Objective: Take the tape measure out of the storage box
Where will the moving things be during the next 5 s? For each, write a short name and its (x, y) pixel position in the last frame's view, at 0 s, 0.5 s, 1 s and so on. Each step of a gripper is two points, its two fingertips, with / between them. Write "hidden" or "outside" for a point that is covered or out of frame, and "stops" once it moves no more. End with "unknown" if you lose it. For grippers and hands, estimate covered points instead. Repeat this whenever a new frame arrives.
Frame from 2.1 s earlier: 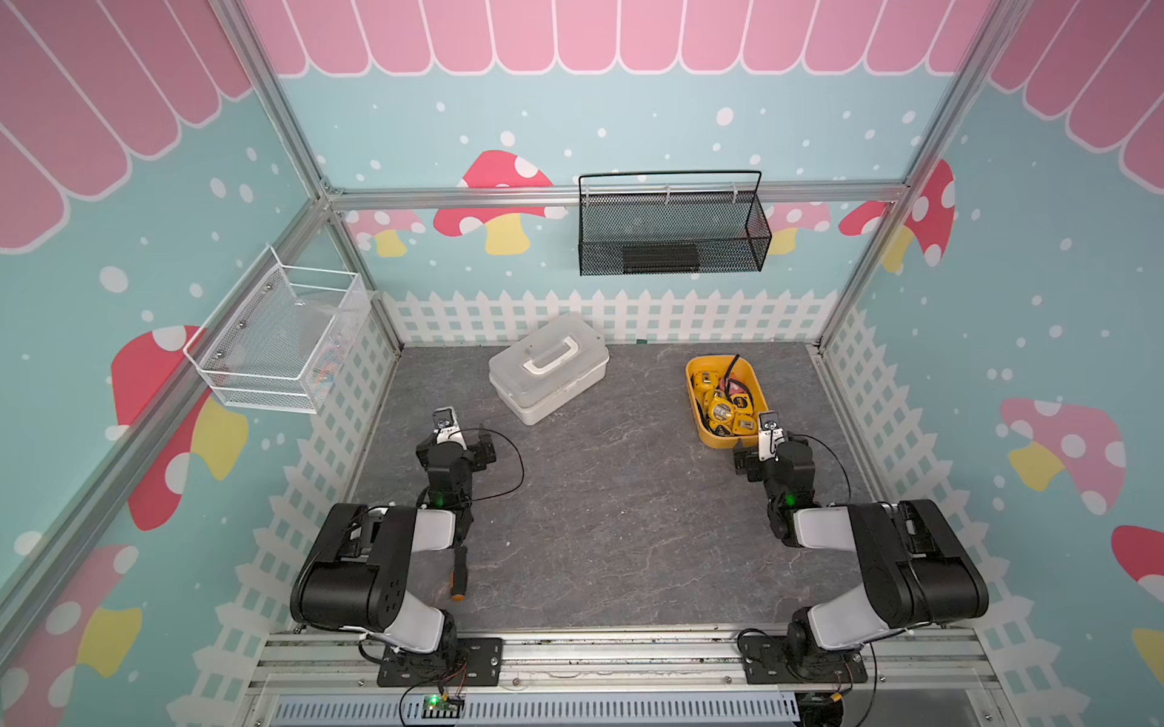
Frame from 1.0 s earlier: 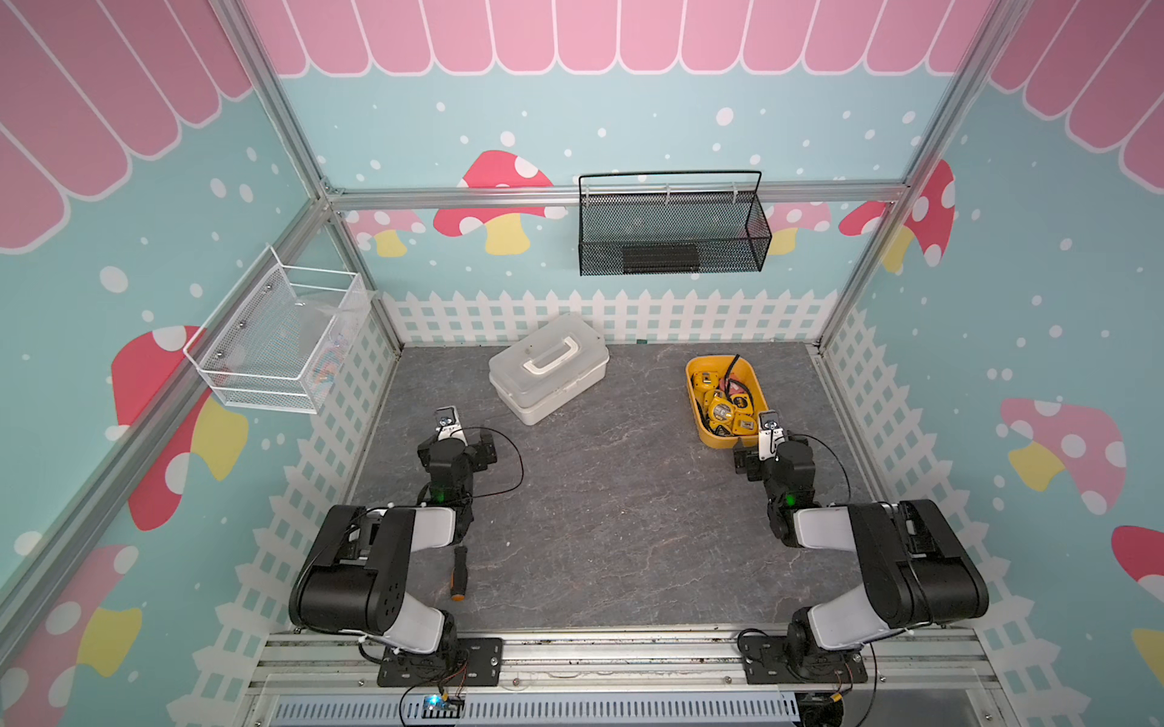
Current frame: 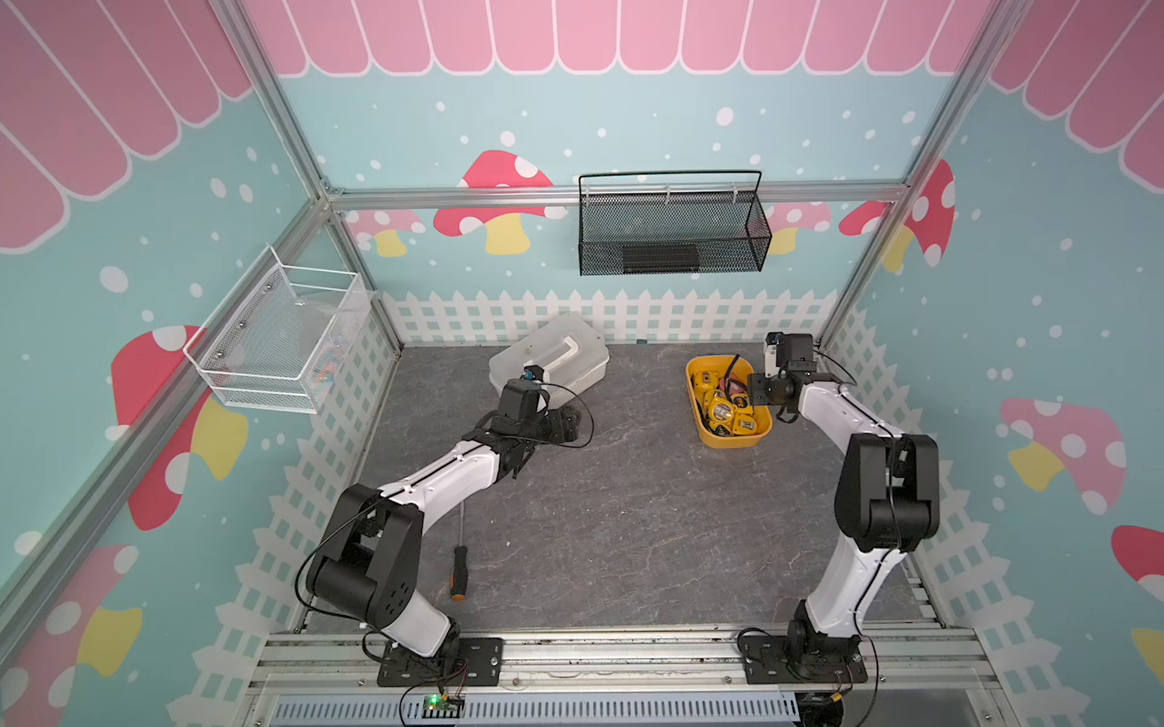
yellow storage box: (727, 400) (727, 400) (723, 402) (686, 432) (649, 465) (639, 478) stops
rounded yellow tape measure with strap: (720, 411) (719, 411) (714, 413) (677, 444) (640, 478) (630, 491) stops
square yellow tape measure: (715, 394) (714, 394) (711, 397) (673, 427) (637, 459) (628, 471) (626, 475) (626, 476) (626, 476) hidden hidden
round black and yellow tape measure: (740, 402) (740, 402) (736, 404) (699, 433) (663, 464) (654, 477) stops
robot's left gripper: (546, 419)/(579, 416) (559, 430)/(592, 427) (561, 430)/(594, 428) (563, 431)/(596, 428) (560, 433)/(593, 429) (557, 445)/(590, 441) (553, 442)/(588, 438) (540, 431)/(575, 425) stops
robot's right gripper: (753, 389)/(782, 388) (756, 398)/(773, 398) (753, 408)/(756, 408) (718, 435)/(721, 435) (681, 470)/(684, 470) (667, 496)/(674, 496) (663, 478)/(689, 468) (626, 485)/(647, 463) (620, 505)/(638, 480) (624, 508)/(640, 482) (630, 513)/(643, 485)

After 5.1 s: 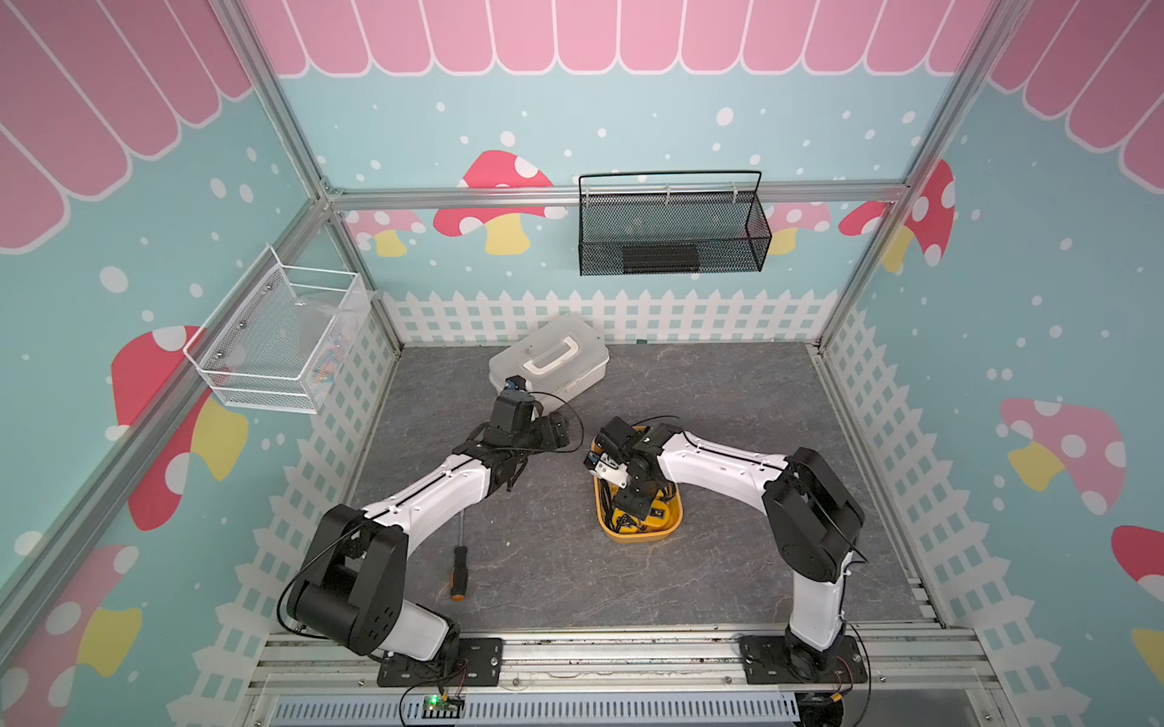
rounded yellow tape measure with strap: (628, 496) (628, 493) (628, 490) (630, 482) (644, 450) (685, 420) (714, 436) (716, 447) (719, 455) stops
robot's left gripper: (532, 430)/(567, 422) (530, 430)/(566, 422) (528, 432)/(564, 424) (527, 435)/(563, 426) (527, 434)/(563, 425) (534, 436)/(569, 428) (541, 440)/(575, 433) (544, 443)/(577, 435) (544, 442)/(578, 434) (549, 439)/(582, 431) (584, 433)/(620, 435)
robot's right gripper: (630, 511)/(644, 484) (626, 500)/(642, 474) (623, 492)/(631, 481) (627, 485)/(635, 474) (636, 449)/(646, 441) (676, 408)/(688, 406) (712, 434)/(723, 438) (711, 442)/(721, 447) (714, 447)/(724, 453) (719, 449)/(737, 458) (730, 441)/(758, 450)

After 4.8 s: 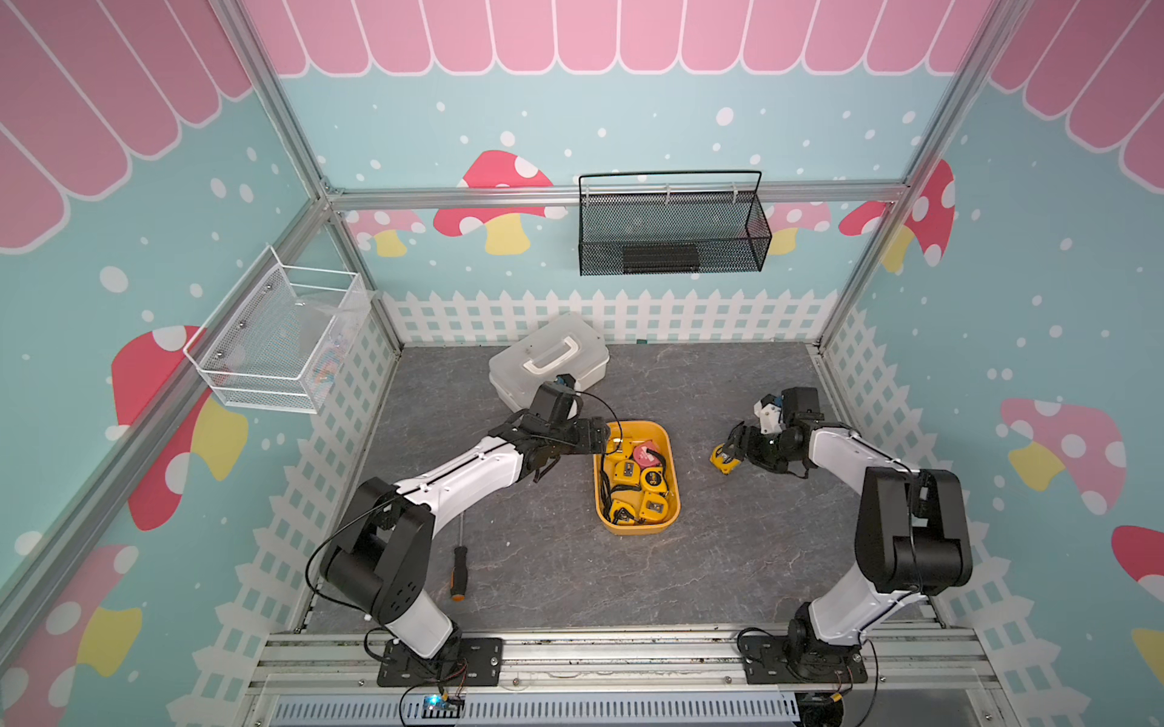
robot's left gripper: (572, 434)/(607, 432) (591, 439)/(628, 445) (609, 457)/(645, 468) (612, 459)/(648, 466) (612, 460)/(646, 465) (611, 463)/(644, 467) (603, 470)/(633, 474) (604, 474)/(632, 478) (605, 476)/(629, 479) (607, 459)/(631, 464) (628, 449)/(651, 455)
robot's right gripper: (724, 449)/(749, 459) (713, 438)/(743, 441) (710, 440)/(741, 443) (709, 440)/(739, 443) (708, 443)/(738, 447) (707, 447)/(736, 451) (706, 448)/(736, 452) (705, 451)/(734, 454) (704, 452)/(733, 456) (690, 429)/(714, 433) (673, 421)/(687, 426)

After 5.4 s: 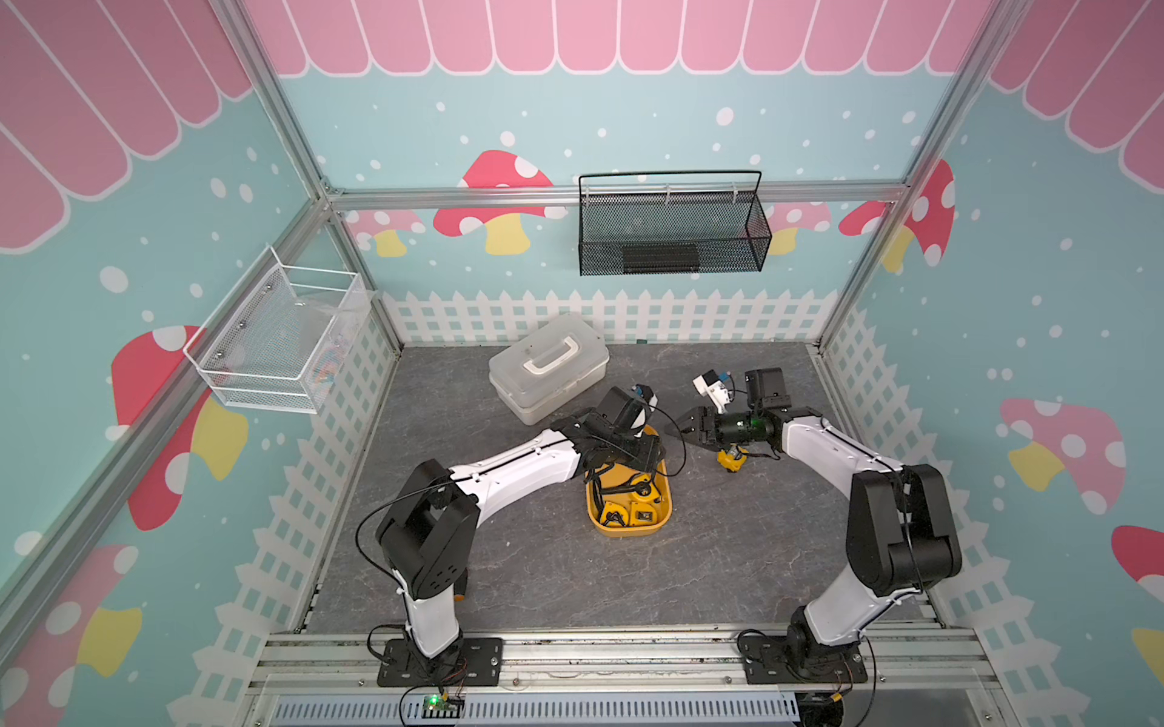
robot's left gripper: (641, 448)/(663, 455) (644, 444)/(666, 452) (645, 445)/(667, 454) (646, 446)/(670, 456) (646, 446)/(671, 456) (624, 447)/(652, 458) (596, 459)/(624, 474) (596, 457)/(618, 471) (604, 467)/(618, 475) (607, 470)/(615, 475) (611, 460)/(619, 463)
robot's right gripper: (665, 429)/(677, 436) (655, 433)/(664, 440) (651, 437)/(658, 443) (651, 439)/(656, 444) (651, 440)/(656, 444) (654, 445)/(661, 449) stops

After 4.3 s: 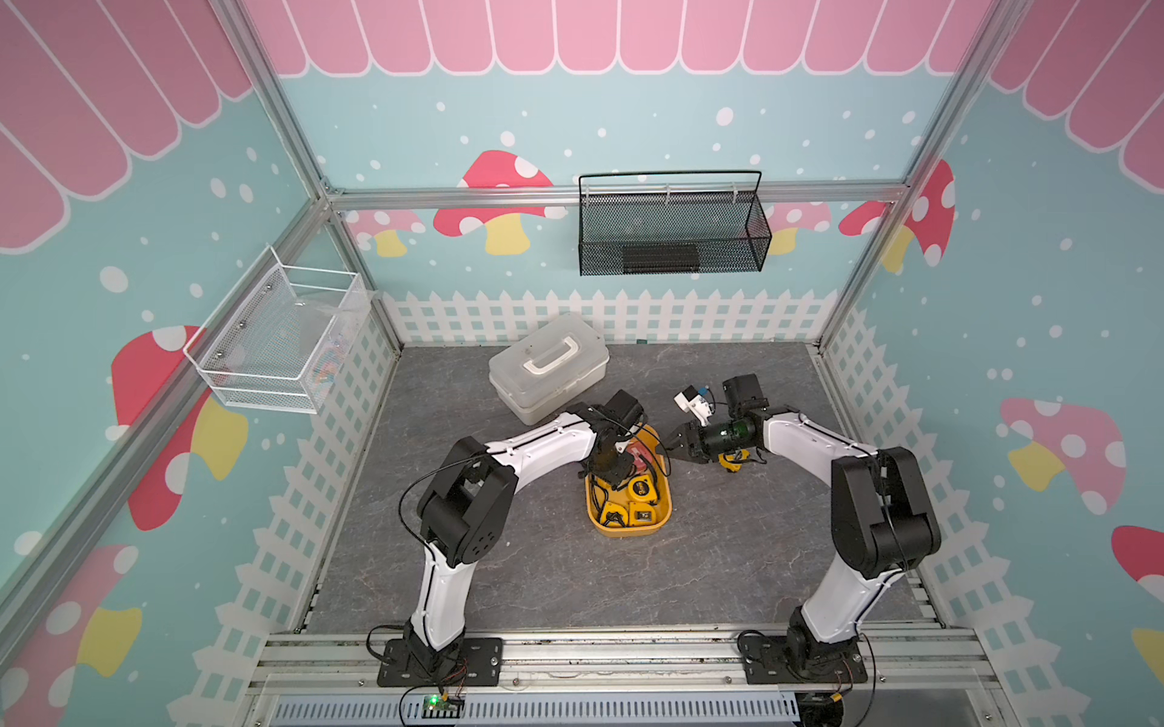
square yellow tape measure: (617, 476) (615, 460) (619, 446) (631, 431) (642, 420) (647, 417) (658, 413) (697, 408) (745, 415) (763, 454) (768, 466)
robot's left gripper: (606, 470)/(616, 476) (607, 469)/(615, 473) (615, 436)/(624, 437) (633, 431)/(639, 431) (643, 416)/(647, 415) (649, 414)/(652, 413) (645, 422)/(656, 418) (615, 428)/(633, 426) (607, 435)/(627, 434) stops
robot's right gripper: (656, 450)/(664, 454) (656, 450)/(664, 454) (655, 450)/(663, 453) (650, 438)/(653, 441) (651, 422)/(652, 424) (652, 417)/(652, 418) (653, 417)/(653, 419) (693, 399)/(694, 401) (749, 415)/(753, 419) (761, 454)/(767, 461) (765, 467)/(770, 474)

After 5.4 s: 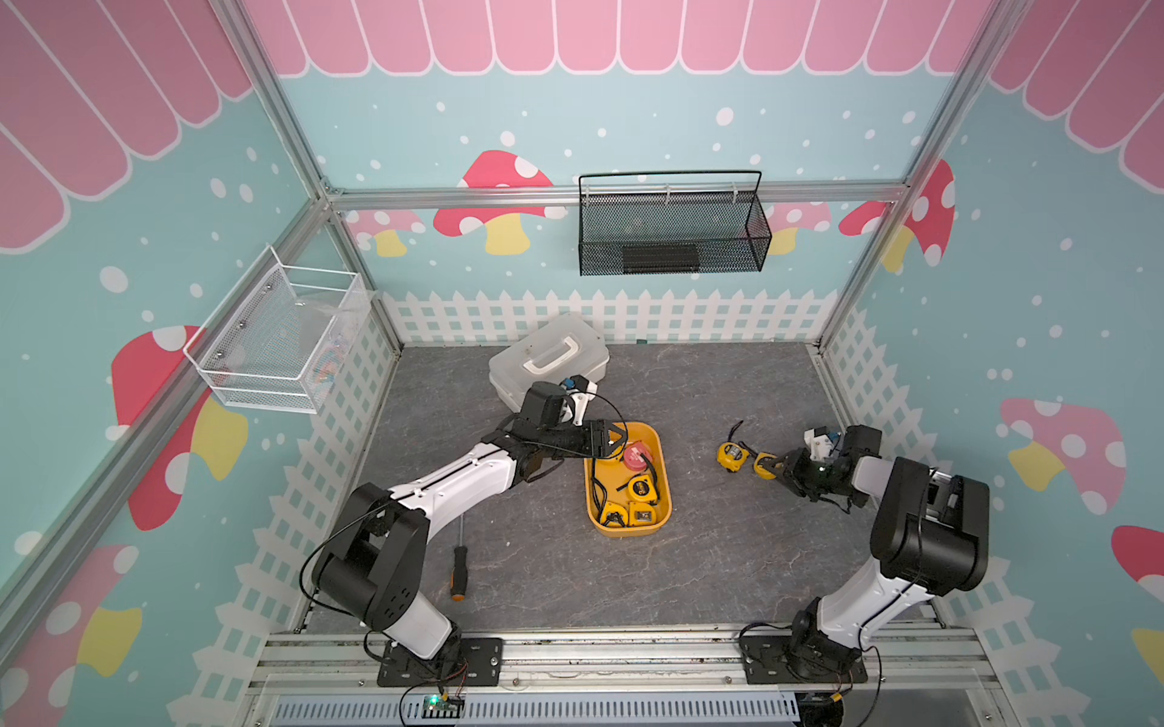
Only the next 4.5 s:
robot's left gripper: (606, 439)/(626, 438) (598, 447)/(619, 447) (589, 445)/(613, 445) (556, 437)/(582, 433) (534, 445)/(560, 438) (534, 445)/(561, 438) (535, 446)/(562, 439) (537, 447)/(563, 440) (538, 448)/(564, 441) (566, 449)/(589, 443)
robot's right gripper: (765, 466)/(772, 475) (767, 465)/(782, 483) (736, 459)/(760, 471) (632, 465)/(657, 453) (629, 498)/(652, 480) (628, 494)/(654, 478) (630, 500)/(655, 486) (622, 505)/(643, 489) (621, 501)/(639, 488) (618, 470)/(634, 457)

